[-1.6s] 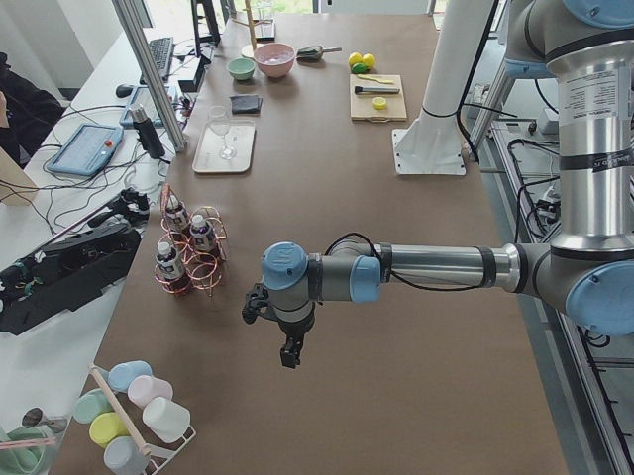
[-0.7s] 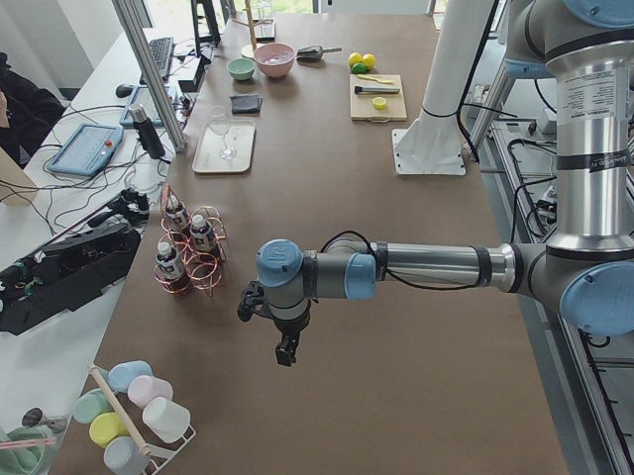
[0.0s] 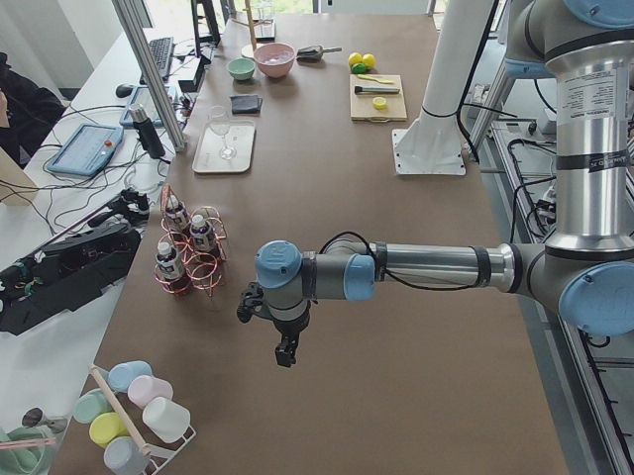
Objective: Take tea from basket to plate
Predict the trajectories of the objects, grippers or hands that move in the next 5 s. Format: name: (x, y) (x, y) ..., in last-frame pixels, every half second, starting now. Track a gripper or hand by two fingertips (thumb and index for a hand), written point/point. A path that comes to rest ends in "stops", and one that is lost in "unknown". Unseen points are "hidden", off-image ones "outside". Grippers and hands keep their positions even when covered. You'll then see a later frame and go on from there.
robot's left gripper: (292, 361)/(303, 327) (292, 362)/(304, 328) (291, 362)/(303, 327) (291, 361)/(303, 327) (291, 361)/(303, 327) (292, 361)/(303, 327) (293, 362)/(305, 328) (296, 364)/(307, 330) (292, 360)/(304, 326) (250, 334)/(275, 306) (200, 308)/(234, 287)

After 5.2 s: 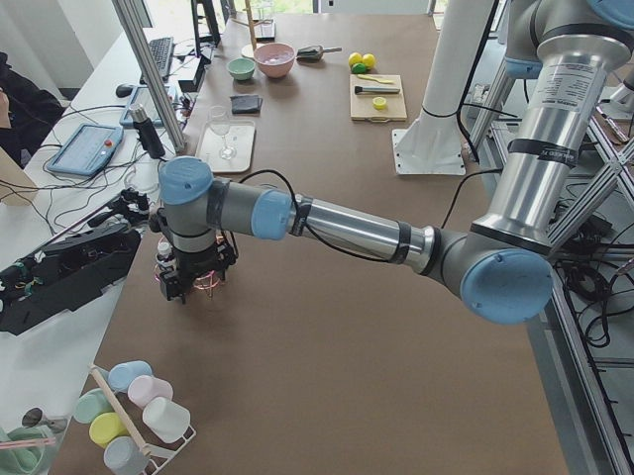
copper wire basket: (192, 249) (192, 249) (192, 249) (192, 249) (192, 249) (192, 249) (192, 249) (192, 248) (205, 232) (222, 212) (237, 197)
tea bottle with white cap: hidden hidden (179, 220) (179, 220) (179, 220) (179, 220) (179, 219) (178, 218) (191, 201) (207, 180) (221, 167)
tea bottle with white cap: (172, 268) (172, 268) (172, 268) (172, 268) (172, 268) (172, 268) (172, 268) (172, 267) (187, 253) (205, 234) (220, 218)
tea bottle with white cap: hidden hidden (205, 239) (205, 239) (205, 239) (205, 239) (205, 239) (205, 238) (219, 222) (237, 203) (251, 189)
robot's left gripper: (177, 295)/(214, 275) (148, 235)/(190, 225) (152, 197)/(191, 196) (137, 195)/(176, 195) (141, 195)/(178, 195) (149, 196)/(184, 195) (154, 198)/(185, 197) (161, 202)/(170, 202) (155, 179)/(165, 180) (189, 155)/(199, 156) (211, 168)/(220, 168)

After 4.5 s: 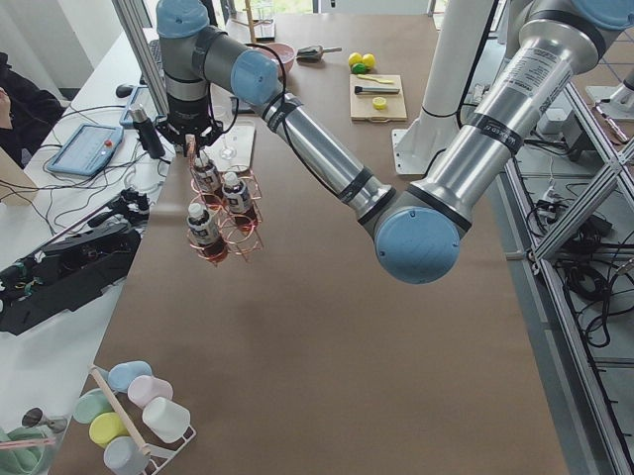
copper wire basket: (223, 211) (238, 196) (254, 180) (269, 167) (281, 159) (293, 151) (301, 147) (309, 143) (315, 140) stops
tea bottle with white cap: (208, 178) (222, 166) (236, 154) (251, 142) (266, 133) (280, 124) (287, 122) (295, 120) (301, 118) (304, 118) (306, 119)
tea bottle with white cap: (206, 233) (222, 217) (237, 201) (252, 186) (265, 173) (277, 161) (285, 157) (294, 154) (301, 151) (304, 151) (306, 151)
tea bottle with white cap: (239, 201) (252, 188) (266, 174) (280, 162) (292, 153) (304, 145) (311, 141) (318, 138) (324, 135) stops
person's hand: (7, 102)/(3, 93) (7, 96)/(3, 88) (7, 90)/(3, 83) (7, 86)/(3, 80) outside outside outside outside (14, 113)/(8, 123) (28, 117)/(22, 127) (43, 122)/(37, 131)
robot's left gripper: (191, 155)/(200, 156) (213, 168)/(222, 168) (233, 149)/(242, 149) (264, 115)/(272, 114) (284, 103)/(291, 102) (297, 97)/(303, 97) (307, 90)/(314, 90) stops
robot's right gripper: (333, 5)/outside (331, 3)/outside (329, 2)/outside outside outside (306, 6)/(312, 1) (296, 17)/(304, 12) (291, 41)/(299, 36) (286, 57)/(296, 51) (277, 69)/(289, 63) (291, 87)/(301, 80)

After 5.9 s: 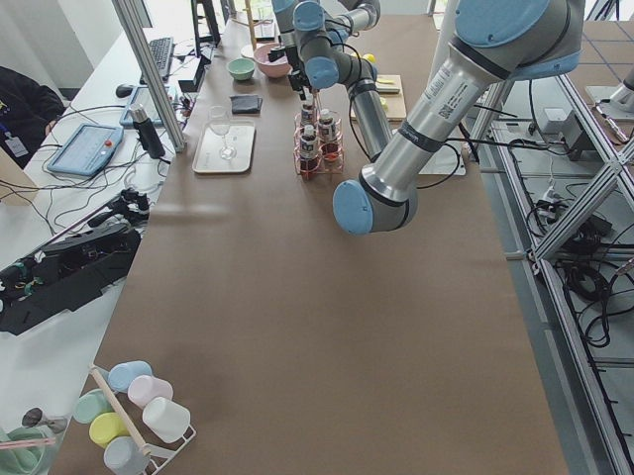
copper wire basket: (318, 140) (318, 140) (318, 140) (318, 140) (317, 140) (316, 140) (315, 135) (313, 127) (297, 124) (277, 147) (257, 179)
tea bottle with white cap: (308, 119) (308, 117) (307, 116) (300, 111) (280, 101) (260, 90) (245, 93) (234, 104) (230, 108) hidden hidden
tea bottle with white cap: (308, 151) (308, 151) (308, 151) (308, 152) (308, 152) (308, 152) (306, 149) (304, 143) (287, 142) (265, 165) (241, 197)
tea bottle with white cap: (327, 135) (327, 135) (327, 135) (327, 135) (326, 135) (325, 135) (324, 130) (323, 123) (308, 120) (288, 142) (269, 173)
robot's left gripper: (310, 92)/(317, 91) (310, 91)/(317, 91) (310, 91)/(317, 91) (311, 91)/(317, 91) (310, 92)/(317, 91) (310, 92)/(317, 91) (310, 90)/(316, 90) (309, 83)/(316, 83) (294, 79)/(301, 79) (267, 93)/(274, 94) (237, 123)/(245, 125)
robot's right gripper: (303, 100)/(311, 94) (306, 103)/(312, 98) (308, 103)/(312, 99) (304, 96)/(308, 92) (286, 68)/(291, 66) (263, 58)/(267, 56) (236, 71)/(240, 67) (229, 84)/(231, 80) (226, 87)/(228, 83) (225, 90)/(226, 85) (227, 94)/(229, 89)

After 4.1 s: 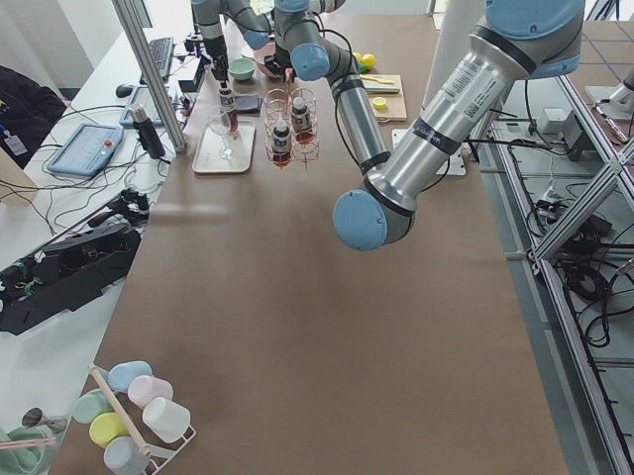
copper wire basket: (291, 124) (271, 156) (251, 188) (231, 219) (212, 232) (191, 244) (166, 253) (163, 246) (169, 243) (175, 240) (180, 239)
tea bottle with white cap: (281, 142) (258, 174) (235, 206) (212, 237) (190, 253) (167, 267) (142, 275) (140, 270) (147, 266) (153, 262) (158, 261)
tea bottle with white cap: (302, 120) (283, 151) (263, 182) (243, 212) (224, 224) (203, 236) (179, 246) (175, 241) (180, 238) (186, 235) (191, 234)
robot's left gripper: (286, 81)/(294, 81) (259, 101)/(266, 101) (228, 132)/(237, 133) (207, 155)/(216, 157) (184, 173)/(195, 175) (154, 188)/(164, 191) (132, 195)/(142, 198) (122, 201)/(132, 203) (130, 198)/(139, 201) (137, 194)/(146, 197) (146, 199)/(155, 202)
robot's right gripper: (225, 87)/(227, 83) (225, 91)/(227, 86) (228, 95)/(229, 90) (228, 88)/(232, 76) (258, 68)/(261, 58) (294, 31)/(294, 21) (312, 12)/(311, 2) (321, 3)/outside outside stops

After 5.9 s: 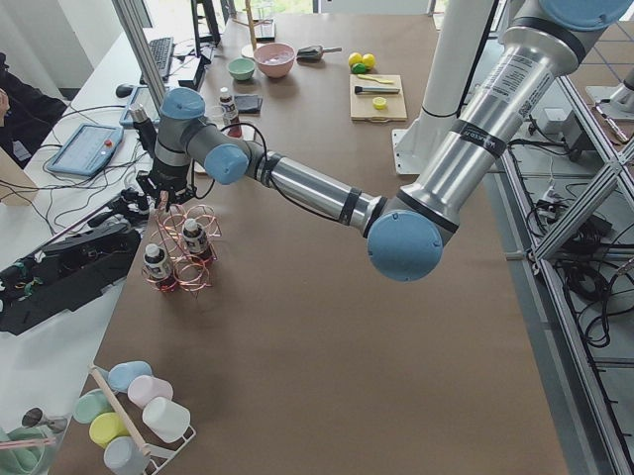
robot's left gripper: (158, 208)/(166, 211) (151, 204)/(172, 209) (144, 195)/(180, 205) (137, 187)/(175, 189) (156, 239)/(180, 217) (191, 291)/(201, 256) (225, 315)/(226, 278) (243, 332)/(245, 296) (255, 333)/(260, 297) (273, 342)/(278, 307) (280, 351)/(284, 315)

